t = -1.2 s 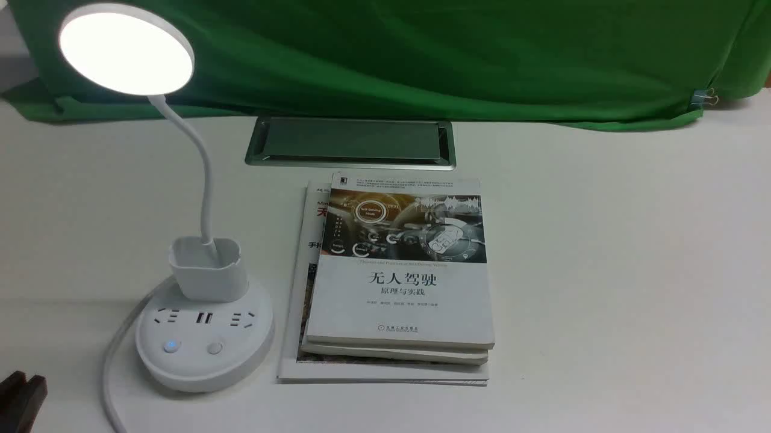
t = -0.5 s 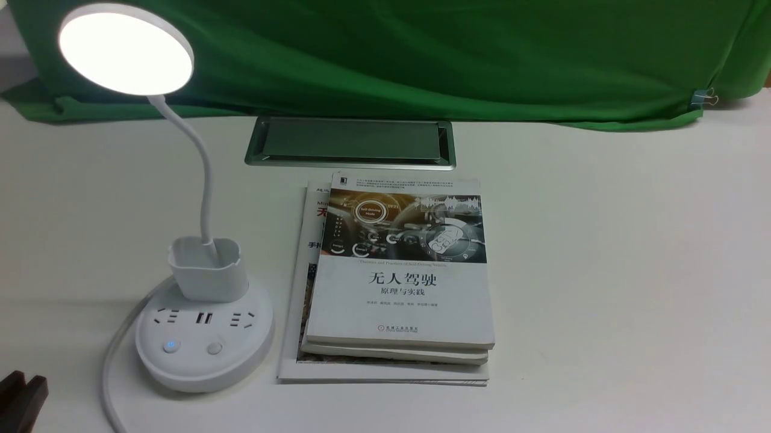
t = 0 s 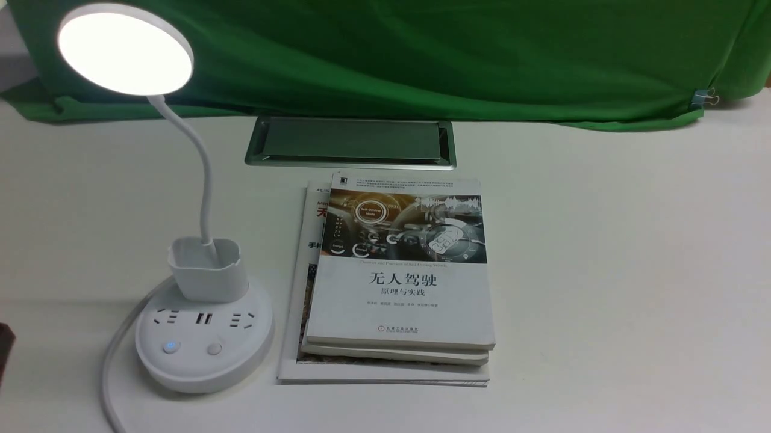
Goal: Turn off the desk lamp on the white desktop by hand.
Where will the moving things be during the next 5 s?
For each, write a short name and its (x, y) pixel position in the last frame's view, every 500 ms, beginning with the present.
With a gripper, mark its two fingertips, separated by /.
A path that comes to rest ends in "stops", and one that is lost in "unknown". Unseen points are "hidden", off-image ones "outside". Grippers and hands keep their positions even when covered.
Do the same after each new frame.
robot's left gripper: outside outside (46, 211)/(61, 209) (175, 320)/(187, 323) (222, 336)/(223, 337) (220, 324)/(221, 324) (232, 341)/(233, 341) (209, 263)/(210, 263) outside outside (13, 384)/(16, 384)

